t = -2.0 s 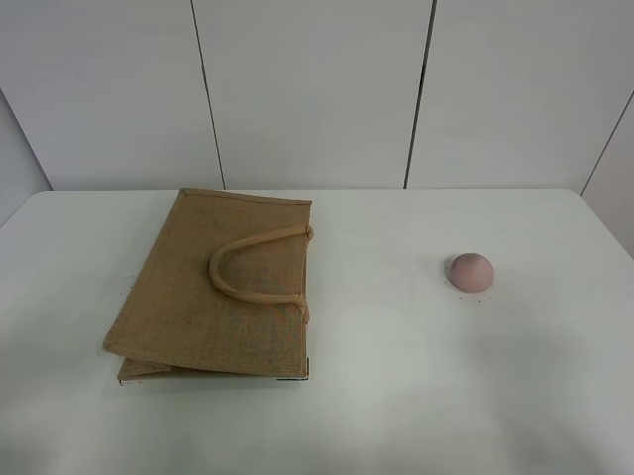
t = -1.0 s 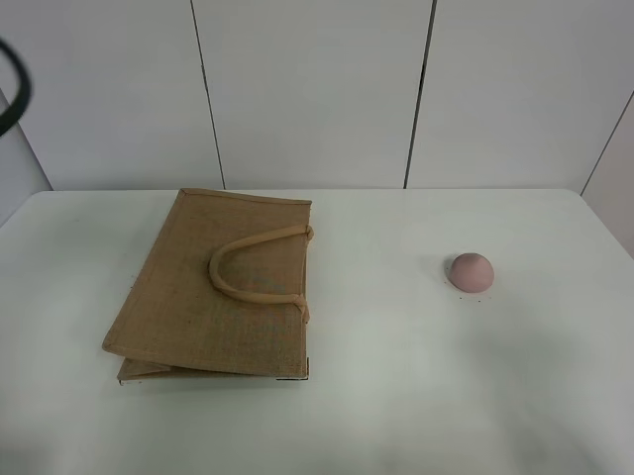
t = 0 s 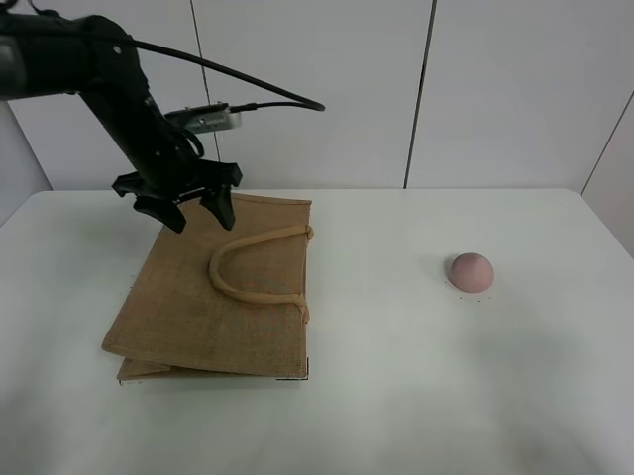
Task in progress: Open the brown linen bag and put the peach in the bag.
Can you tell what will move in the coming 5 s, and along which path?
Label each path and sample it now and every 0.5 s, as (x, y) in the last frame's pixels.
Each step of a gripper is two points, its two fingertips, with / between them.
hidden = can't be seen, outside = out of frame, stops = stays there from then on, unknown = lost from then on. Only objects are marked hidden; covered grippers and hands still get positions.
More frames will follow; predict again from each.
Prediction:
brown linen bag: (222, 287) (222, 287) (222, 287) (222, 287) (223, 288) (223, 289) (222, 286) (221, 279) (218, 265) (223, 260) (229, 256)
left gripper: (180, 233)/(230, 230) (190, 259)/(237, 258) (199, 268)/(243, 268) (198, 263)/(242, 265) (199, 278)/(240, 281) (206, 275)/(225, 279) (199, 254)/(212, 258) (172, 185)/(186, 190) (168, 92)/(185, 97) (174, 79)/(191, 84) (169, 68)/(187, 73)

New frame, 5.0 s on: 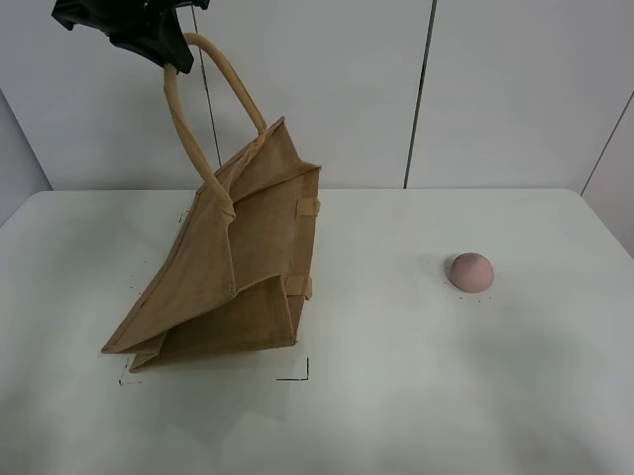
pink peach: (472, 272) (472, 272) (472, 272) (472, 272) (472, 272) (472, 272) (471, 266) (452, 173) (326, 168) (275, 215) (255, 222)
right gripper: outside outside (490, 244)/(558, 237) (469, 261)/(530, 257) (446, 263)/(503, 256) (443, 280)/(497, 275) (458, 260)/(475, 272) (441, 165)/(455, 182) (314, 160)/(329, 177) (267, 213)/(277, 232) (248, 223)/(256, 243)

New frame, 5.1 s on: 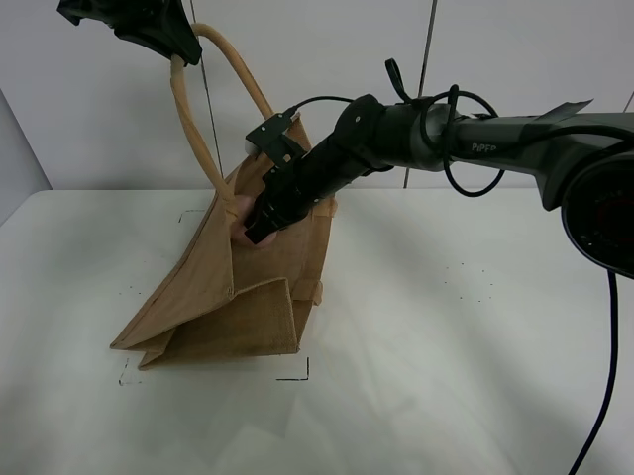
brown linen bag: (237, 257) (237, 257) (241, 260) (242, 261) (242, 261) (242, 261) (242, 261) (242, 261) (242, 261) (244, 266) (250, 280)
pink peach: (253, 221) (251, 230) (249, 264) (249, 265) (249, 265) (249, 265) (249, 265) (249, 265) (249, 265) (249, 265) hidden
left gripper: (176, 60)/(195, 65) (176, 60)/(195, 65) (176, 60)/(195, 65) (176, 60)/(195, 65) (176, 60)/(195, 65) (176, 60)/(195, 65) (176, 60)/(195, 65) (176, 60)/(195, 65) (176, 60)/(195, 65) (180, 83)/(199, 88) (199, 155)/(215, 160)
right gripper: (245, 223)/(253, 243) (242, 231)/(251, 251) (253, 227)/(262, 250) (347, 213)/(373, 229) (480, 206)/(542, 203) (524, 231)/(592, 229) (566, 315)/(621, 313) (615, 422)/(632, 420) outside outside outside

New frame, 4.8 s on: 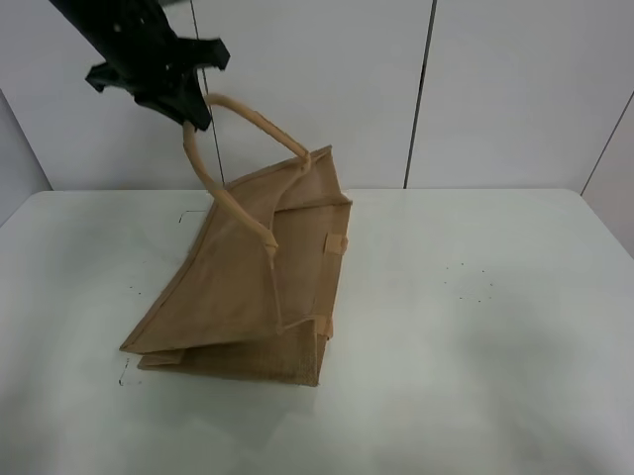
brown linen bag: (250, 275) (251, 289) stops
left gripper: (188, 126)/(205, 131) (220, 215)/(235, 219) (214, 243)/(251, 241) (158, 204)/(200, 204) (111, 191)/(158, 190) (34, 264)/(90, 266) outside outside outside outside outside

